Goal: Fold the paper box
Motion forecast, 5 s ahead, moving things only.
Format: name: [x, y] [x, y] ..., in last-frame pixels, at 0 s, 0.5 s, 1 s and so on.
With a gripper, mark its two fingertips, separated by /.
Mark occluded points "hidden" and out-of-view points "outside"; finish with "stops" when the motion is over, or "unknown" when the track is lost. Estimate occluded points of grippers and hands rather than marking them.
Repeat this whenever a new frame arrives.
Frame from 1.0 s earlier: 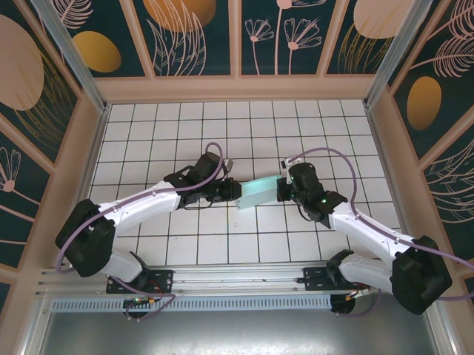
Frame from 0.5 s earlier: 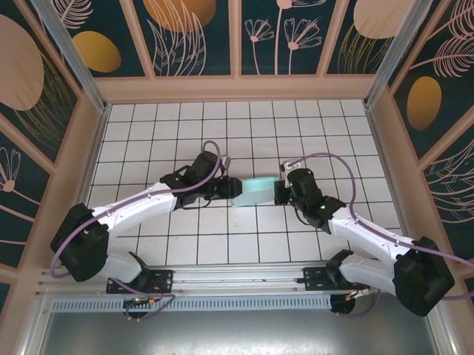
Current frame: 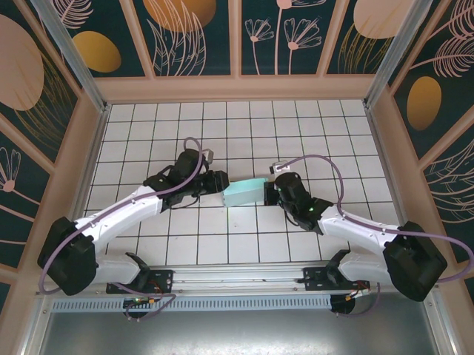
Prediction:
robot's left gripper: [218, 182]/[227, 180] [218, 186]/[228, 184] [221, 188]/[228, 186] [223, 188]/[229, 186] [223, 189]/[229, 187] [227, 186]/[230, 185] [219, 190]/[232, 187] [227, 187]/[228, 187] [226, 187]/[228, 187] [215, 174]/[237, 174] [244, 157]/[259, 175]
robot's right gripper: [267, 183]/[267, 183] [267, 183]/[267, 183] [267, 182]/[267, 182] [260, 180]/[275, 176] [261, 175]/[274, 177] [271, 179]/[271, 179] [260, 177]/[270, 179] [270, 176]/[270, 176] [269, 174]/[269, 174] [269, 166]/[281, 169] [289, 164]/[301, 168]

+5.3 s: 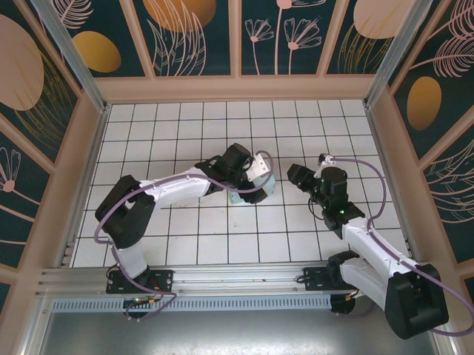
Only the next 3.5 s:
light blue paper box: [251, 189] [251, 189] hidden hidden [228, 163] stops
robot's left gripper: [254, 173]/[264, 192] [257, 182]/[262, 192] [241, 164]/[247, 173] [229, 148]/[237, 159] [206, 127]/[231, 139] [132, 150]/[159, 146] [122, 167]/[149, 161] [126, 161]/[152, 156]
robot's right gripper: [292, 166]/[304, 171] [292, 169]/[303, 174] [292, 169]/[303, 174] [292, 170]/[303, 174] [294, 164]/[313, 169] [324, 158]/[349, 163] [326, 162]/[351, 167] [323, 157]/[347, 162]

